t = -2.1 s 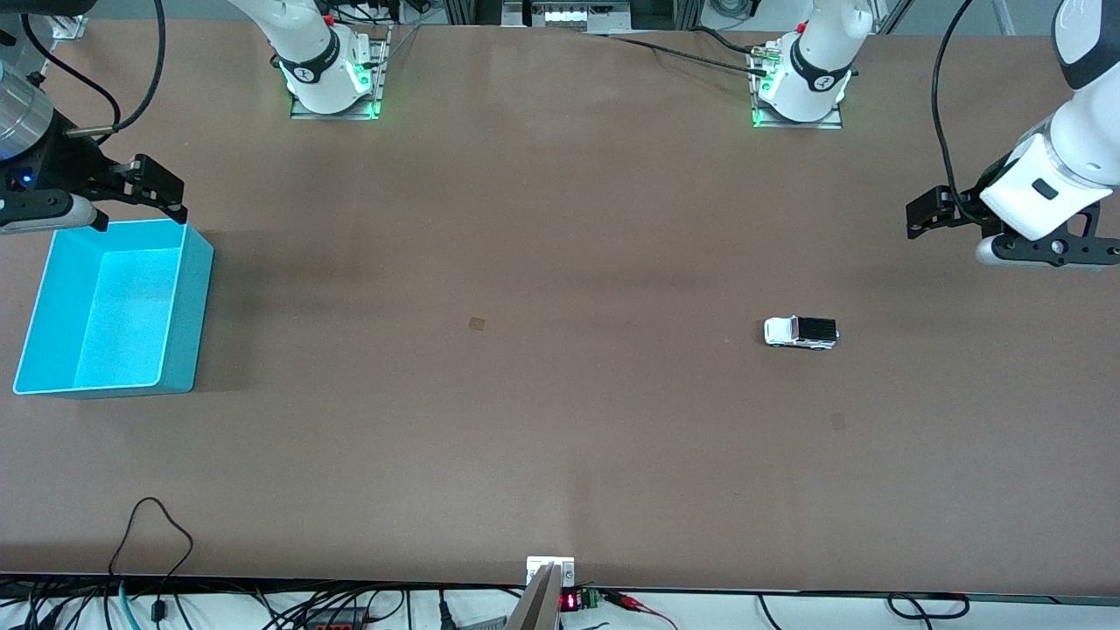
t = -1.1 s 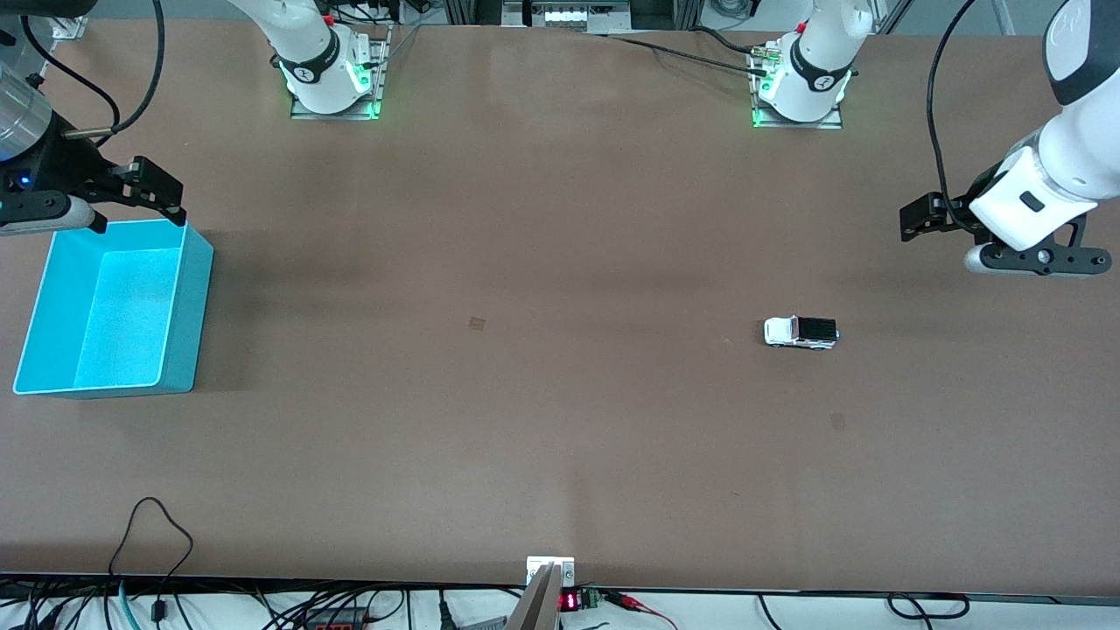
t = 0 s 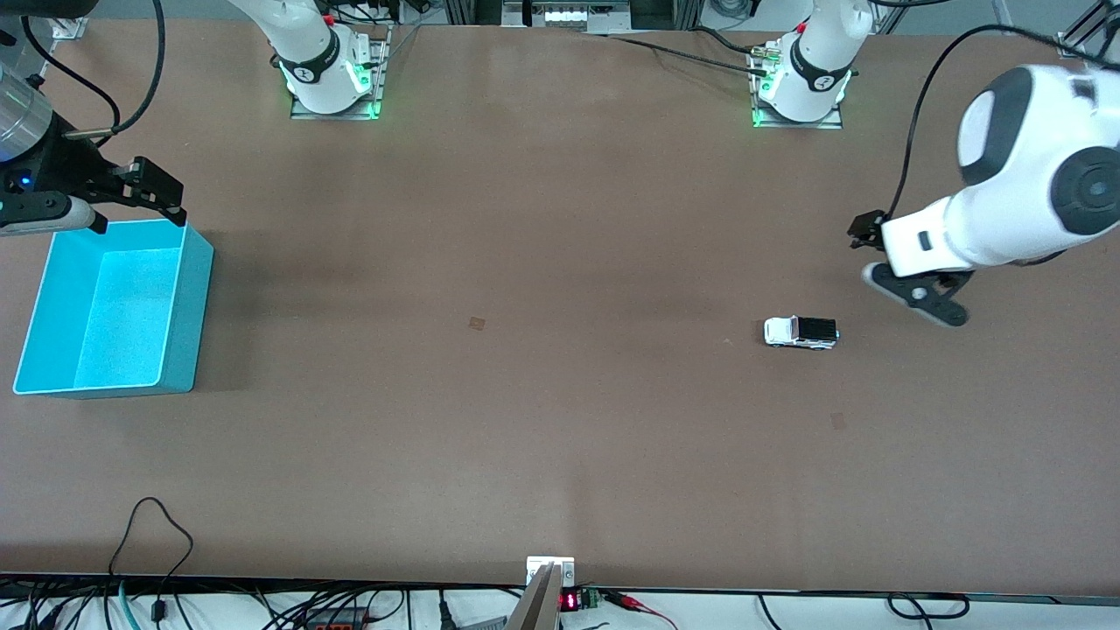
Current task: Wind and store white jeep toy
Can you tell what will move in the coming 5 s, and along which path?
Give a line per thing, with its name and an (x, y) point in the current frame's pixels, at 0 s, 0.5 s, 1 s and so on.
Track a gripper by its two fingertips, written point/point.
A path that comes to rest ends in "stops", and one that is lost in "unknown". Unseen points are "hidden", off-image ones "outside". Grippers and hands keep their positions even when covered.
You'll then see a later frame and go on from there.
white jeep toy: (800, 333) (800, 333) (800, 333) (800, 333) (800, 333) (800, 333) (801, 333) (827, 331) (877, 333) (899, 334) (895, 332)
robot's left gripper: (859, 242)/(912, 270) (836, 265)/(865, 310) (821, 295)/(831, 342) (813, 303)/(817, 348) (814, 306)/(818, 348) (809, 317)/(811, 342) (809, 318)/(811, 341) (830, 317)/(832, 340) (895, 321)/(896, 344) (911, 323)/(912, 346) (899, 310)/(901, 350)

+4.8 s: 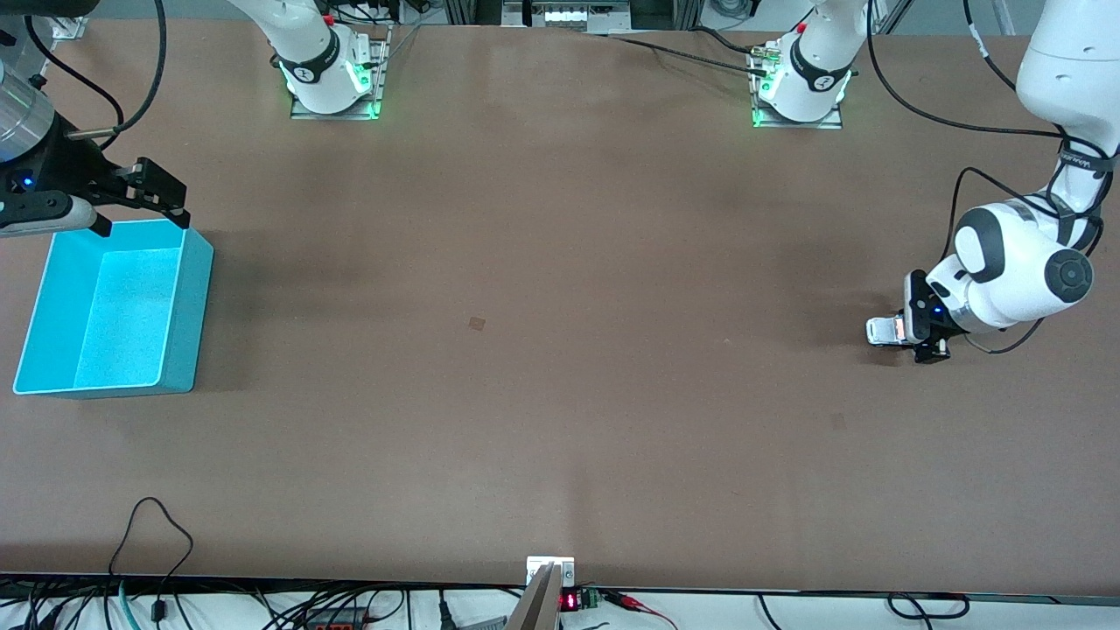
white jeep toy: (901, 333) (882, 331) (817, 327) (737, 324) (637, 321) (531, 316) (423, 312) (345, 308) (325, 308) (313, 308) (305, 308)
robot's left gripper: (904, 315)/(906, 345) (894, 302)/(894, 345) (892, 285)/(892, 332) (865, 275)/(877, 325) (836, 251)/(870, 297) (896, 229)/(960, 248) (931, 224)/(1000, 227) (929, 219)/(999, 220) (901, 209)/(971, 209) (905, 205)/(975, 205) (908, 203)/(978, 203)
robot's right gripper: (112, 231)/(184, 223) (112, 232)/(184, 224) (111, 232)/(184, 224) (111, 232)/(183, 224) (111, 232)/(183, 224) (111, 232)/(183, 224) (113, 233)/(184, 225) (138, 249)/(206, 241) (183, 279)/(243, 265) (224, 313)/(266, 275) (272, 336)/(287, 288)

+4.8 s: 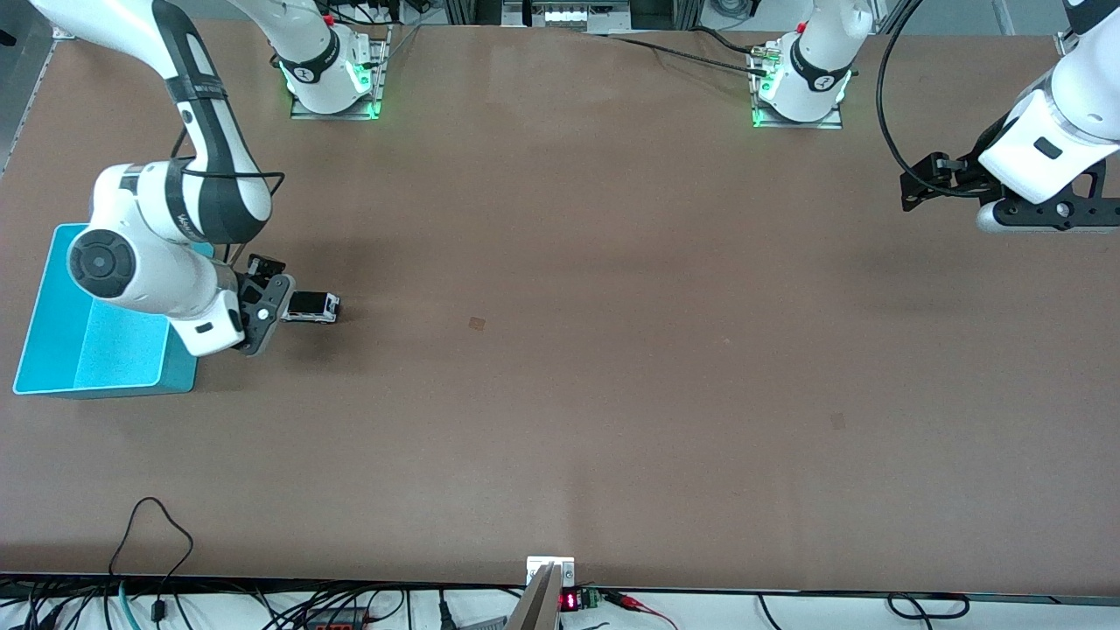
white jeep toy: (305, 308) (305, 308) (305, 308) (296, 311) (286, 314) (275, 317) (204, 323) (167, 314) (135, 302) (122, 292) (129, 290)
robot's left gripper: (907, 204)/(978, 204) (909, 201)/(979, 200) (926, 201)/(997, 198) (926, 201)/(997, 198) (926, 201)/(997, 198) (919, 187)/(989, 185) (902, 178)/(971, 179) (897, 180)/(965, 181) (898, 172)/(967, 174) (898, 173)/(967, 174) (906, 167)/(976, 168)
robot's right gripper: (260, 332)/(282, 285) (286, 338)/(298, 292) (297, 333)/(309, 290) (302, 327)/(314, 287) (303, 321)/(310, 298) (268, 330)/(280, 307) (188, 335)/(210, 315) (134, 324)/(162, 310) (95, 311)/(125, 303) (107, 301)/(134, 298) (116, 294)/(141, 293)

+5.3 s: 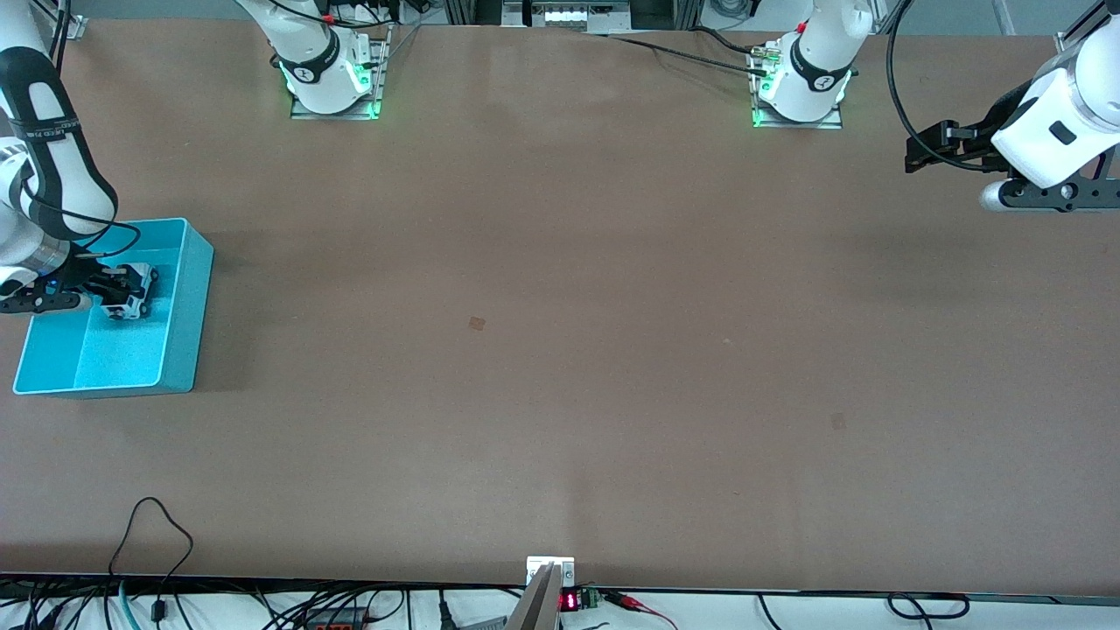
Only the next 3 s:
robot's right gripper: (113, 296)/(140, 294) (76, 304)/(127, 296) (21, 312)/(80, 292) (47, 298)/(113, 280) (96, 255)/(162, 253) (116, 219)/(182, 226) (109, 213)/(179, 211)

